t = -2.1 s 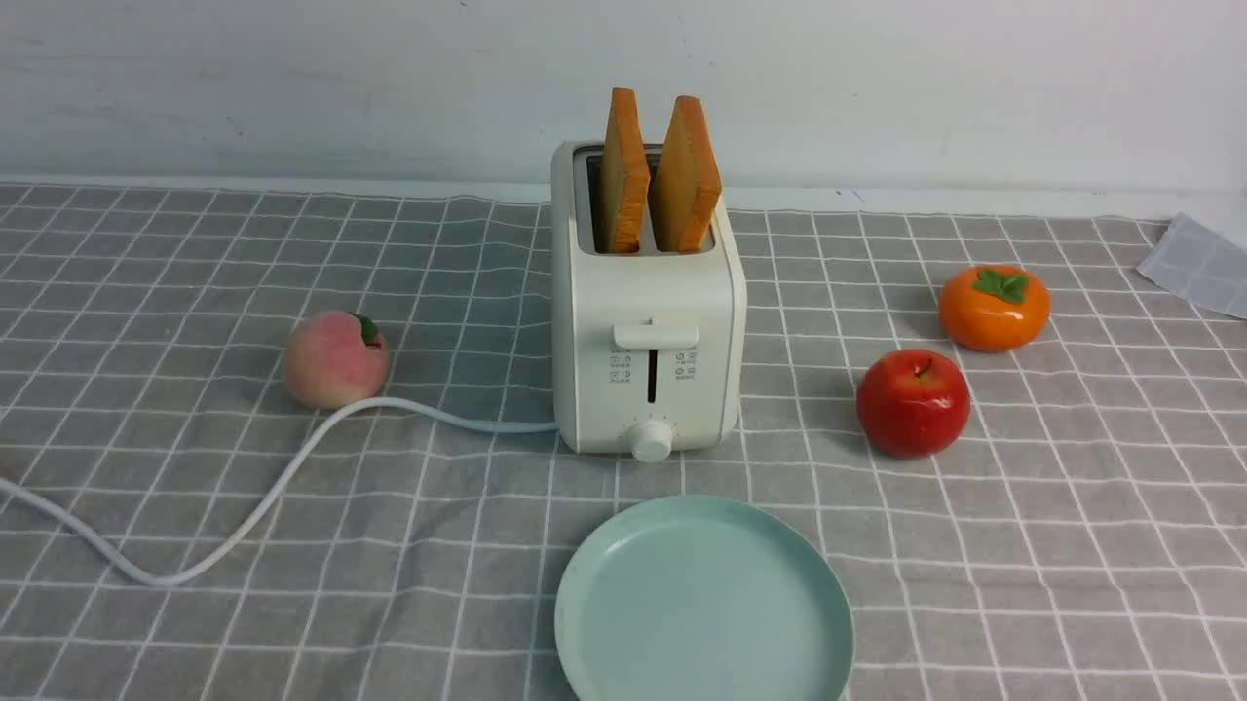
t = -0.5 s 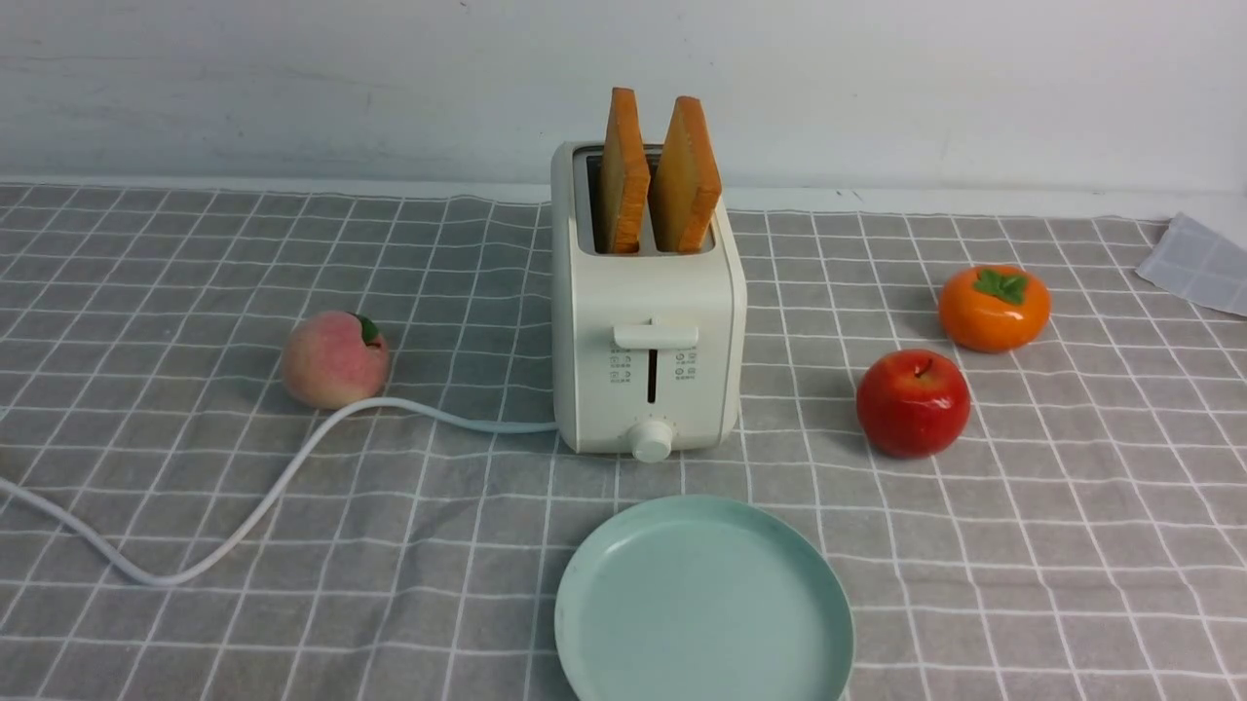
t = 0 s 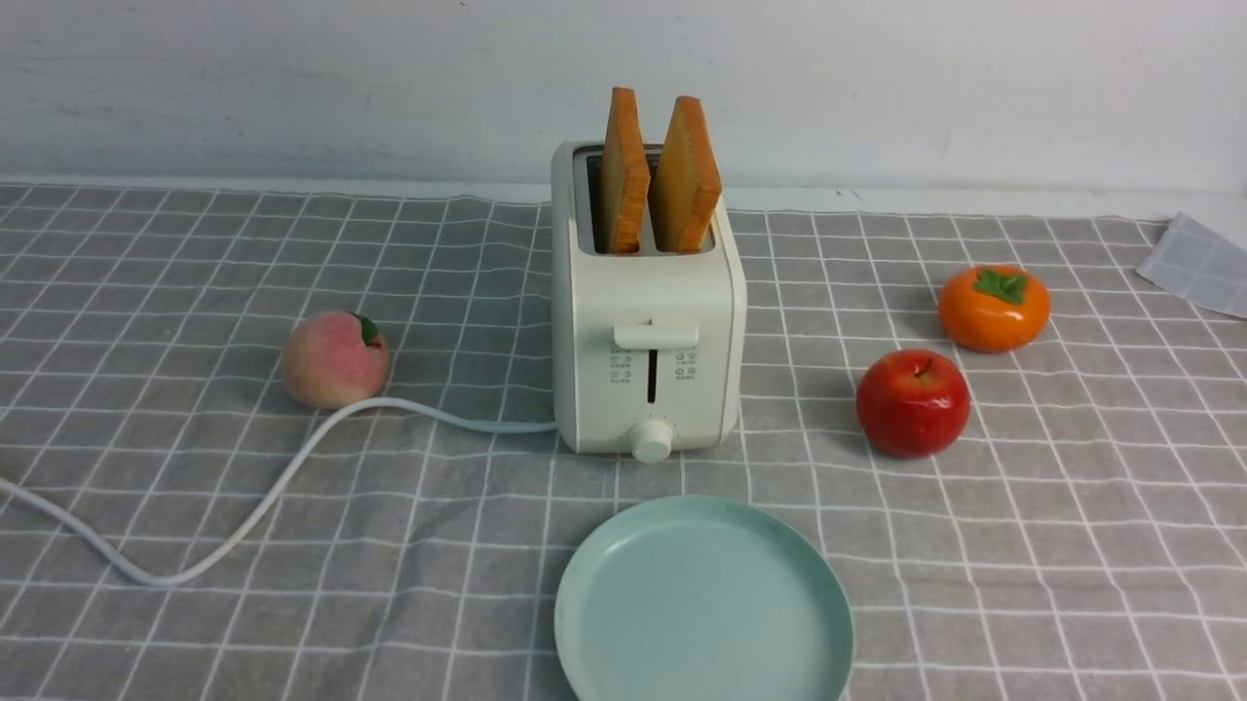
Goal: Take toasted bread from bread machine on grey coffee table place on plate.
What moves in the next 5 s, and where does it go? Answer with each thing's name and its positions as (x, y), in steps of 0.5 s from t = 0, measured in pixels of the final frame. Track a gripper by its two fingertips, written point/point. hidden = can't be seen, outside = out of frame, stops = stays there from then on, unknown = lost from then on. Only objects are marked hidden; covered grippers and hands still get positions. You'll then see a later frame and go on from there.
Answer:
toast slice: (686, 181) (686, 181) (686, 181) (686, 181) (686, 181) (686, 181) (686, 181) (686, 181) (686, 181) (747, 178) (901, 169)
robot's left gripper: outside outside outside/(50, 651) outside outside (191, 333)/(243, 315) (191, 402)/(245, 386) (190, 400)/(244, 383) (195, 391)/(249, 374) (198, 391)/(252, 373) (201, 376)/(254, 358)
robot's right gripper: outside outside outside outside outside outside (773, 173)/(815, 173) (684, 162)/(738, 166) (676, 137)/(730, 146) (684, 172)/(720, 174) outside

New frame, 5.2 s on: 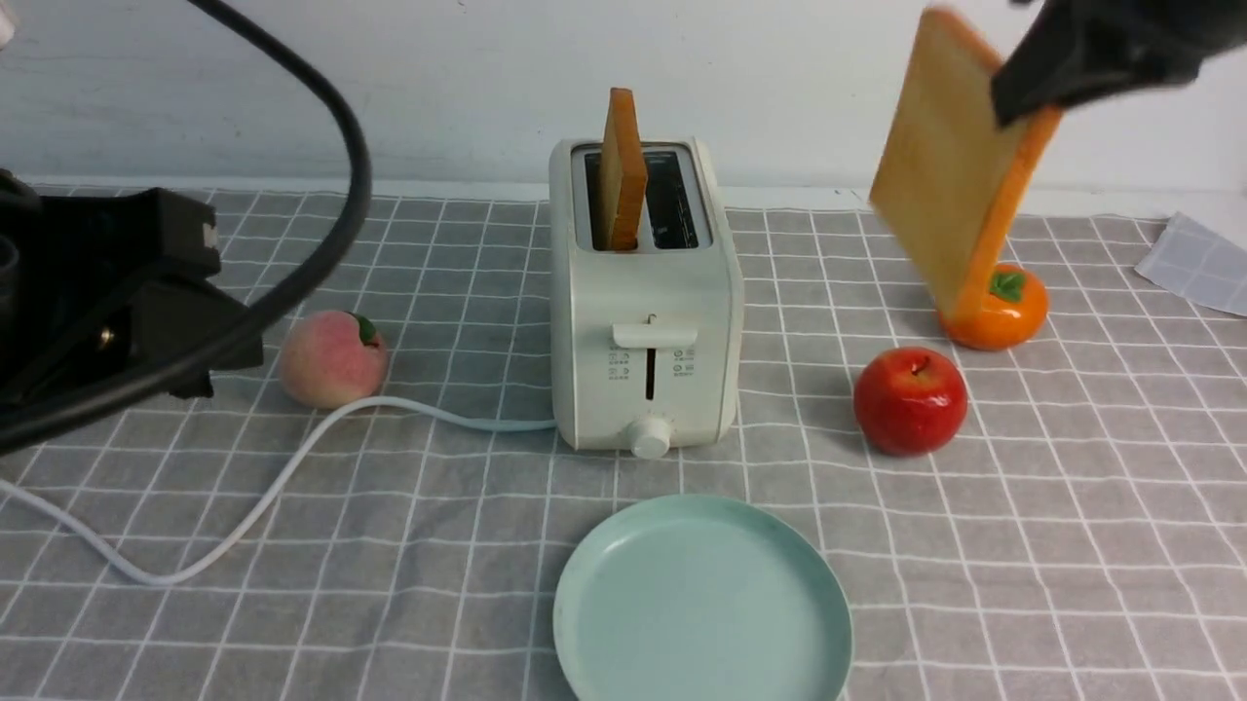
toast slice: (963, 166) (668, 565) (688, 590) (700, 606) (709, 619) stops
toast slice: (623, 175) (623, 175) (623, 175) (623, 175) (623, 175) (623, 175) (623, 175) (623, 175) (584, 129) (533, 169) (687, 440)
robot's left gripper: (203, 363)/(255, 344) (210, 384)/(262, 365) (208, 394)/(261, 376) (302, 345)/(349, 328) (569, 119)/(602, 102) (583, 131)/(657, 123) (590, 148)/(667, 157) (605, 170)/(668, 175) (591, 141)/(608, 142) outside (672, 449)/(692, 451)
robot's right gripper: (996, 102)/(1014, 104) (712, 503)/(726, 508) (737, 566)/(773, 580) (792, 509)/(853, 478) (963, 698)/(1000, 605) (1076, 690)/(1145, 619) (1078, 696)/(1147, 625) (1077, 695)/(1146, 625) (1070, 696)/(1138, 627) (1068, 697)/(1137, 627) (1043, 695)/(1109, 630)

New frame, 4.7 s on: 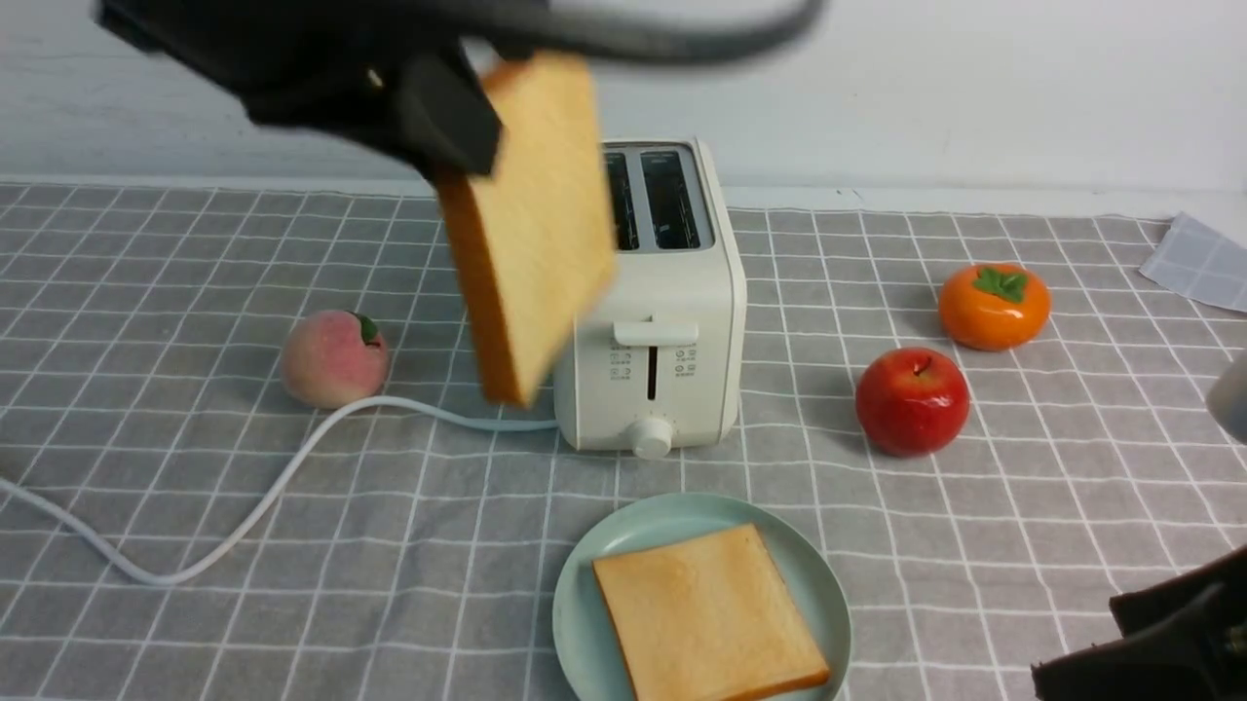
toast slice: (526, 228) (795, 582) (774, 590) (761, 595) (748, 600) stops
robot's left gripper: (444, 141)/(468, 142) (737, 532)/(756, 531) (694, 552)/(717, 553) (548, 515)/(657, 533) (368, 450)/(430, 455) (191, 515)/(191, 515) outside (85, 662)/(85, 662) (81, 636)/(81, 636) outside outside
robot's right gripper: (1056, 699)/(1123, 632) (1032, 694)/(1097, 632) (1028, 694)/(1091, 633) (1050, 623)/(1055, 620) (1178, 502)/(1178, 502) outside outside stops

